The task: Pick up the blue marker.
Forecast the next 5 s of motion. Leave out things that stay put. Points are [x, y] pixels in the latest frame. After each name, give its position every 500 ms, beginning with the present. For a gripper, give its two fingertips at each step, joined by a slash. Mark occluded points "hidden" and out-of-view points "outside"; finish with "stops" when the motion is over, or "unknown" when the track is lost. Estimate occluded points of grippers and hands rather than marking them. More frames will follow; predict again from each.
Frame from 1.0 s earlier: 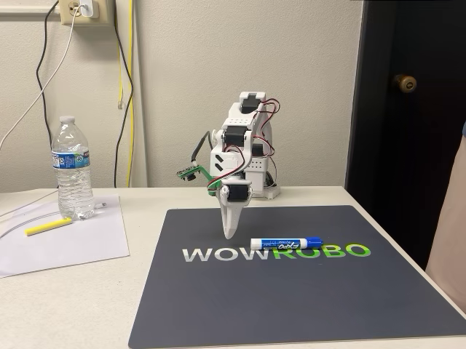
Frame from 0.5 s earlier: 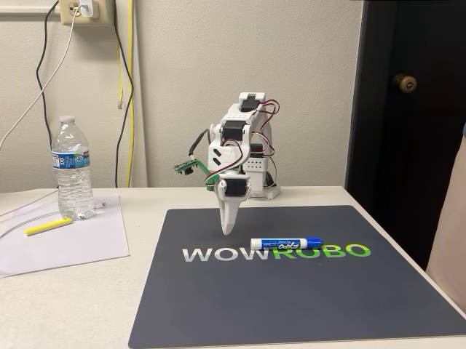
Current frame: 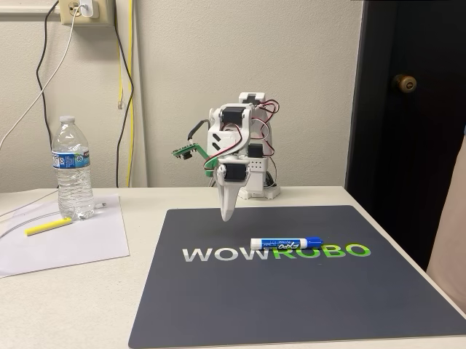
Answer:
white robot gripper: [225, 222]/[227, 219] [251, 216]/[251, 213] [260, 204]/[259, 202] [272, 209]/[270, 206] [283, 210]/[267, 212] [284, 240]/[270, 232] [283, 261]/[272, 244] [281, 261]/[275, 246] [282, 257]/[279, 247] [281, 251]/[280, 244] [281, 252]/[281, 246]

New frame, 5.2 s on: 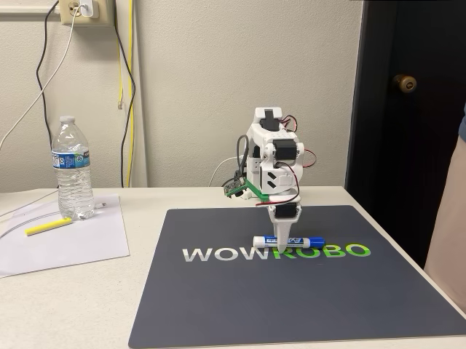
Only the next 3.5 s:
blue marker: [289, 242] [290, 241] [291, 241] [293, 234] [289, 190] [283, 150] [275, 131] [267, 122]
white robot gripper: [281, 253]/[281, 247] [281, 252]/[281, 247] [282, 252]/[282, 246] [285, 245]/[285, 240] [281, 200]/[280, 196] [275, 157]/[273, 157] [266, 135]/[266, 139] [256, 121]/[256, 130]

